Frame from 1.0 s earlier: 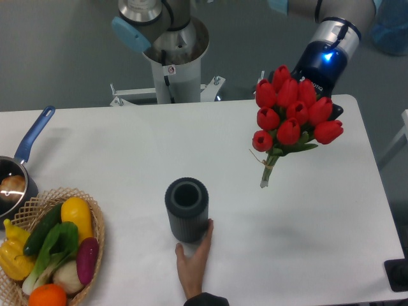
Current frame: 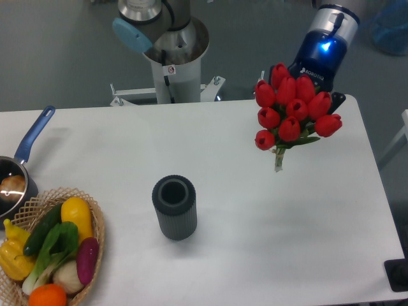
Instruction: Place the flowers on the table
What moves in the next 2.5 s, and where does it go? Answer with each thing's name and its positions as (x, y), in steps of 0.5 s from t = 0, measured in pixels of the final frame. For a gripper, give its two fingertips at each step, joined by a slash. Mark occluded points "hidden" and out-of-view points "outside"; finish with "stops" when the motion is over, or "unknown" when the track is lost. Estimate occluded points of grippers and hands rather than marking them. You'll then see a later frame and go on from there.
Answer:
red tulip bouquet: (295, 112) (293, 125) (291, 138) (287, 156) (282, 196) (282, 196)
gripper: (296, 139)/(271, 127) (312, 132)/(287, 125) (312, 140)/(288, 133) (309, 146)/(288, 138) (302, 154)/(283, 146) (304, 164)/(272, 148)

